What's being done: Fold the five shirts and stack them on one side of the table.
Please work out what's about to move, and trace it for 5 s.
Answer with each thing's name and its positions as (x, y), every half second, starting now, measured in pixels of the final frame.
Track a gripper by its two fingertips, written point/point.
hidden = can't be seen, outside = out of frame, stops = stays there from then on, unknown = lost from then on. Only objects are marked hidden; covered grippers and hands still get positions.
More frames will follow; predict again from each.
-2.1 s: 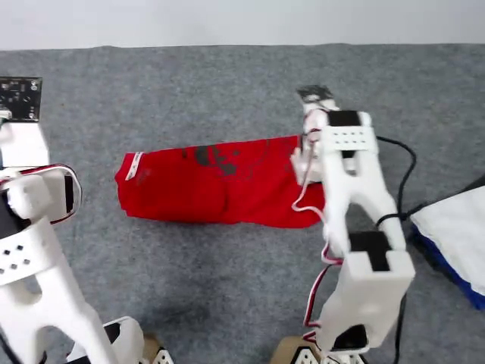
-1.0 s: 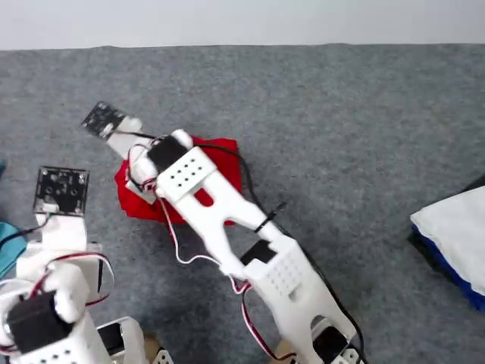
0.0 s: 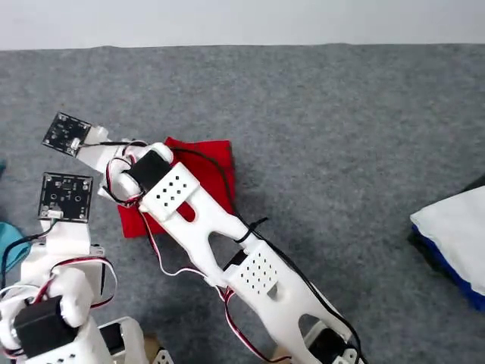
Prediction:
right gripper: (126, 193)/(136, 176) (177, 171)/(192, 158) (177, 173)/(183, 168) (152, 153)/(156, 149) (144, 161)/(149, 155) (136, 169)/(142, 161) (134, 173)/(141, 162) (166, 157)/(177, 146) (205, 164)/(218, 156) (209, 206)/(220, 199) (194, 217)/(204, 210)

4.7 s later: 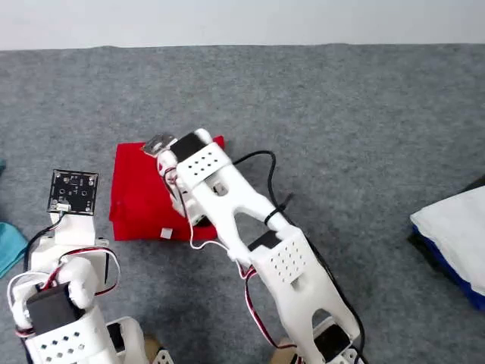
red shirt: (170, 190) (171, 190) (172, 190) (172, 190) (172, 190) (171, 189) (229, 175) (264, 167) (268, 166) stops
right gripper: (202, 222)/(212, 215) (188, 214)/(198, 207) (189, 202)/(202, 196) (204, 198)/(223, 191) (206, 207)/(226, 202) (207, 202)/(214, 199) (275, 177)/(280, 175) (311, 161)/(318, 157) (301, 159)/(311, 151) (273, 173)/(285, 162) (235, 199)/(246, 186)

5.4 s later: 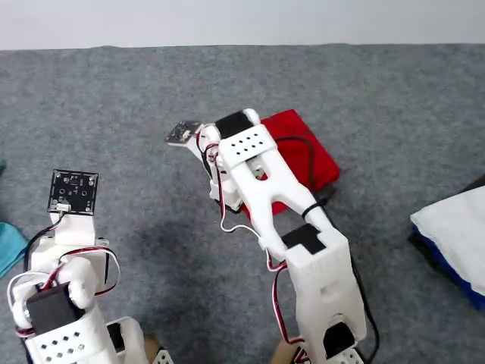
right gripper: (237, 210)/(249, 196) (240, 211)/(249, 200) (252, 210)/(261, 200) (259, 209)/(267, 199) (265, 219)/(273, 210) (253, 207)/(260, 197) (236, 187)/(242, 179) (223, 172)/(229, 164) (215, 163)/(221, 156) (208, 153)/(213, 148) (210, 156)/(218, 147)

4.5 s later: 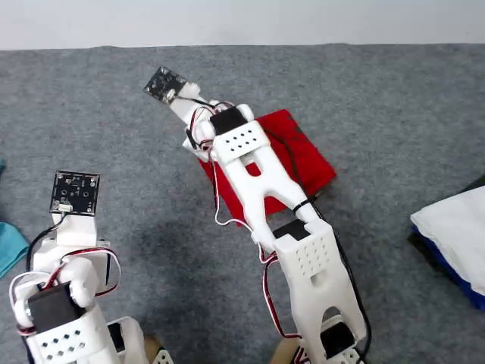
red shirt: (266, 168) (266, 168) (266, 168) (265, 169) (264, 170) (264, 171) (263, 172) (263, 175) (262, 178) stops
right gripper: (208, 153)/(213, 148) (210, 156)/(218, 147) (212, 158)/(224, 146) (219, 180)/(230, 168) (225, 201)/(236, 189) (232, 223)/(242, 211) (239, 211)/(249, 199) (242, 216)/(252, 204) (249, 227)/(258, 215) (221, 215)/(231, 201) (197, 204)/(207, 188)

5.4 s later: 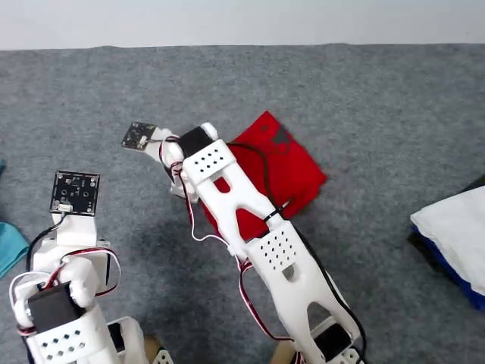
red shirt: (252, 177) (260, 174) (258, 175) (257, 176) (258, 175) stops
left gripper: (85, 231)/(92, 231) (84, 231)/(92, 231) (85, 231)/(93, 231) (86, 231)/(93, 231) (86, 231)/(93, 231) (86, 231)/(93, 231) (81, 232)/(89, 232) (74, 233)/(81, 233) (67, 234)/(74, 233) (50, 238)/(58, 237) (45, 239)/(53, 238)
right gripper: (192, 193)/(196, 186) (221, 173)/(226, 166) (220, 166)/(229, 156) (226, 162)/(237, 148) (258, 164)/(267, 154) (267, 162)/(275, 153) (275, 163)/(287, 156) (281, 167)/(302, 162) (288, 171)/(316, 168) (292, 178)/(323, 181) (291, 179)/(323, 192)

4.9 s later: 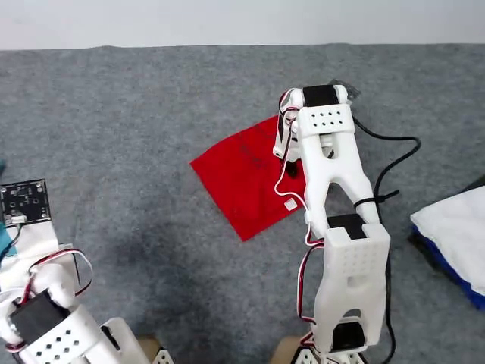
red shirt: (261, 174) (261, 174) (259, 172) (258, 172) (258, 172) (258, 170) (266, 164) (312, 157) (366, 160) (429, 171) (433, 191)
right gripper: (293, 176)/(322, 188) (286, 190)/(327, 208) (280, 188)/(320, 207) (273, 180)/(313, 202) (267, 175)/(307, 197) (270, 172)/(295, 186) (286, 165)/(292, 169) (335, 155)/(341, 159) (388, 151)/(394, 155) (450, 155)/(455, 159) (462, 174)/(467, 180)

